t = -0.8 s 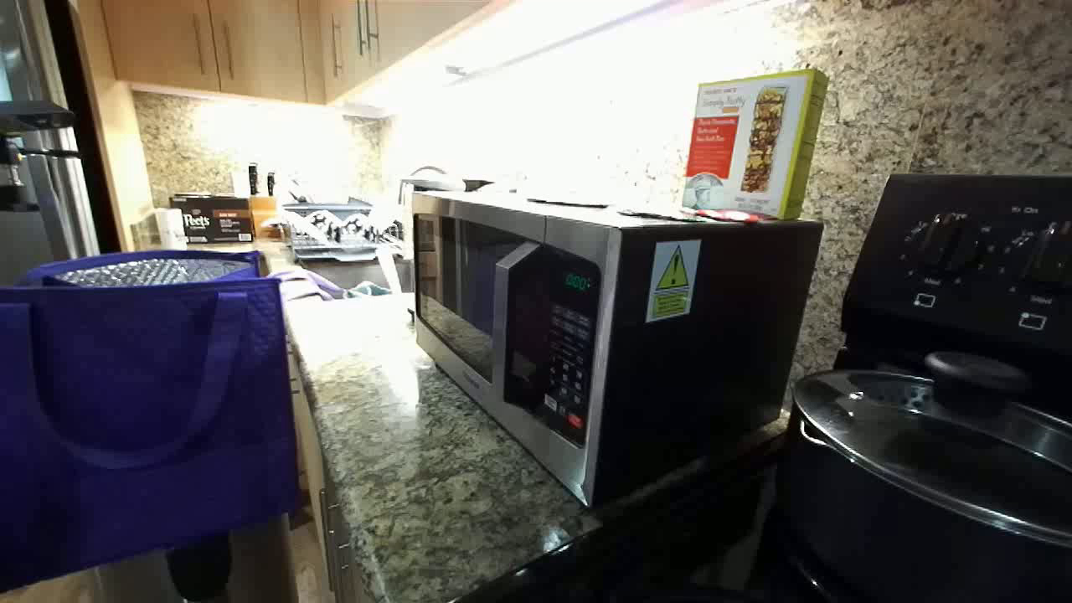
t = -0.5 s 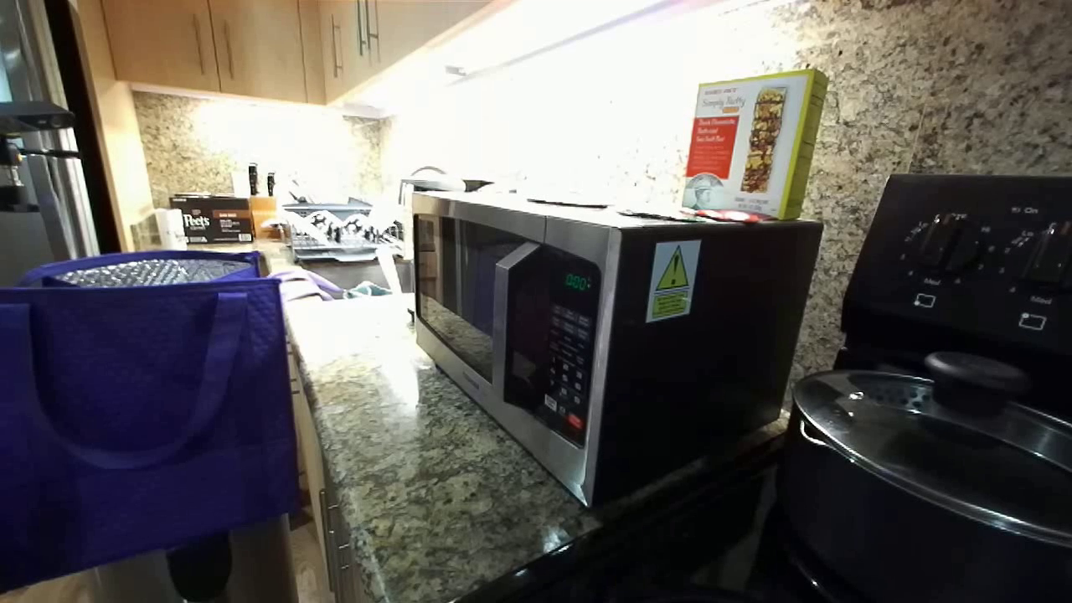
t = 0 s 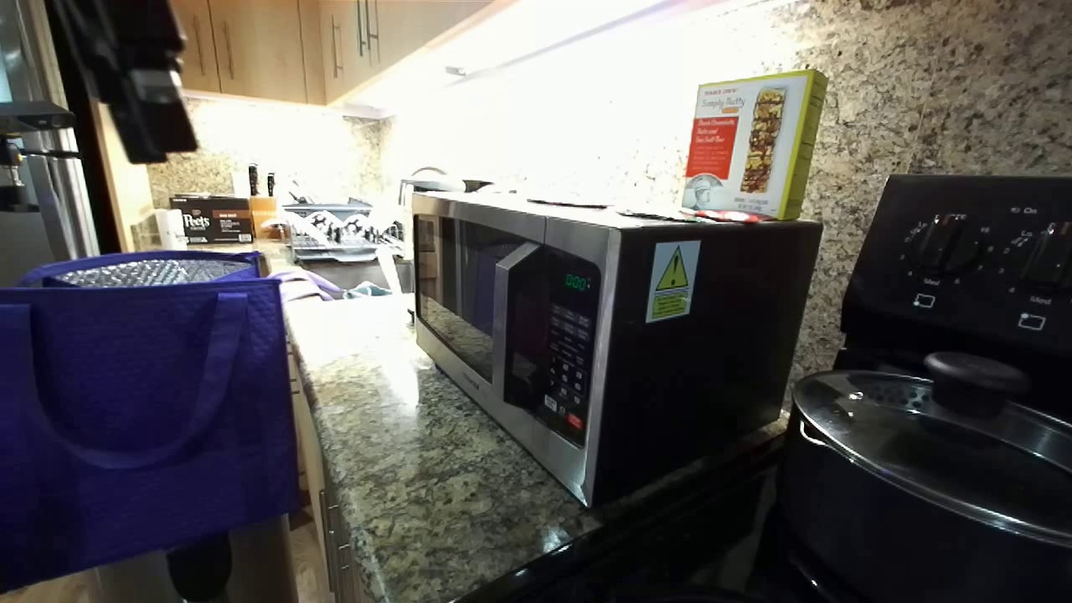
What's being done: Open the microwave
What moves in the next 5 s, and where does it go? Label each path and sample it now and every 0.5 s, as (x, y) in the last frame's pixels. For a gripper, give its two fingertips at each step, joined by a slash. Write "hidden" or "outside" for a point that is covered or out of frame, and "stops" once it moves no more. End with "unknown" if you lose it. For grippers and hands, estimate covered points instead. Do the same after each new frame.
gripper: (170, 151)/(149, 163) (407, 184)/(334, 176) (473, 220)/(389, 198) (497, 220)/(409, 197) (465, 257)/(414, 220) (454, 322)/(437, 282) (443, 319)/(447, 288) (454, 322)/(466, 297) (462, 325)/(482, 316) (468, 316)/(487, 318) (494, 304)/(483, 308)

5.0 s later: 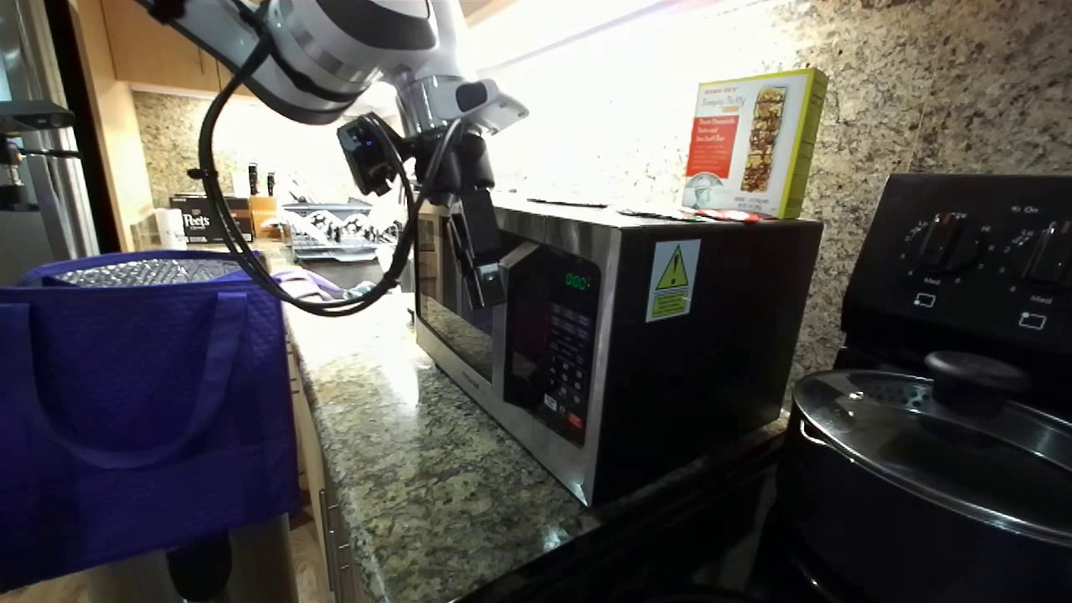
black and silver microwave door: (471, 307) (471, 307) (471, 307) (471, 307) (466, 310) (432, 316) (374, 319) (310, 311) (295, 309) (282, 307) (295, 309)
gripper: (494, 304)/(483, 308) (505, 329)/(473, 332) (536, 316)/(477, 324) (542, 315)/(505, 308) (520, 310)/(507, 305) (400, 319)/(398, 316) (330, 319)/(326, 298) (153, 270)/(140, 241) (80, 223)/(48, 198) (157, 194)/(131, 183) (47, 30)/(85, 42)

